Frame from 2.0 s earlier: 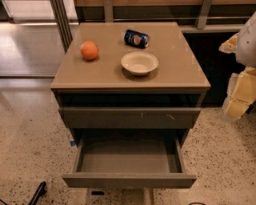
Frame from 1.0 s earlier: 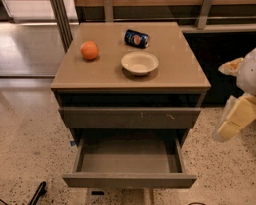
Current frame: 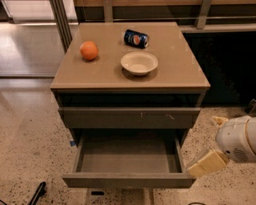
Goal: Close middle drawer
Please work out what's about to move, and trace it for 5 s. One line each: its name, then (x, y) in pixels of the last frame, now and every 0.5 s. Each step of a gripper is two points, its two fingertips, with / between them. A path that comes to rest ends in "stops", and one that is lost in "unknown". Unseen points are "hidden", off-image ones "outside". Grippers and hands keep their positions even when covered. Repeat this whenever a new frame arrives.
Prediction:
robot gripper: (188, 173)/(212, 117) (188, 172)/(210, 121) (189, 164)/(201, 137) (192, 158)/(194, 150) (192, 157)/(193, 151) (192, 162)/(192, 158) (190, 182)/(191, 179) (182, 197)/(184, 194) (173, 198)/(174, 196) (166, 196)/(168, 193) (164, 193)/(166, 191)

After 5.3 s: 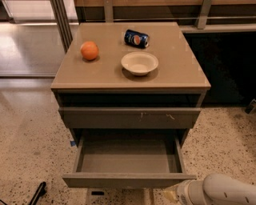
grey middle drawer: (130, 159) (130, 159) (130, 156) (130, 152) (130, 148) (130, 144) (130, 140) stops
robot gripper: (163, 192)/(165, 190) (160, 185)/(162, 183) (158, 179)/(159, 178) (155, 174)/(157, 172) (153, 168)/(154, 166) (150, 160)/(151, 159) (147, 149)/(149, 147) (149, 153)/(151, 151) (148, 155)/(150, 154) (146, 158)/(148, 156) (144, 161)/(146, 159)

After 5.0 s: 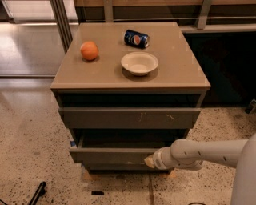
grey middle drawer: (130, 140) (130, 138) (130, 135) (130, 133) stops
robot gripper: (144, 161)/(146, 159) (142, 156)/(144, 154) (142, 151)/(144, 149) (144, 147)/(146, 145) (146, 145)/(148, 143) (148, 144)/(150, 142) (150, 143)/(152, 142) (151, 142)/(153, 141) (152, 142)/(153, 140) (149, 143)/(151, 142) (150, 147)/(151, 145)

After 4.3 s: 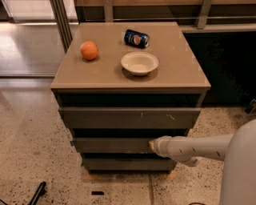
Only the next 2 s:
robot gripper: (149, 142)/(151, 141) (150, 146)/(151, 144) (150, 147)/(152, 145) (147, 149)/(157, 144) (138, 157)/(172, 139)

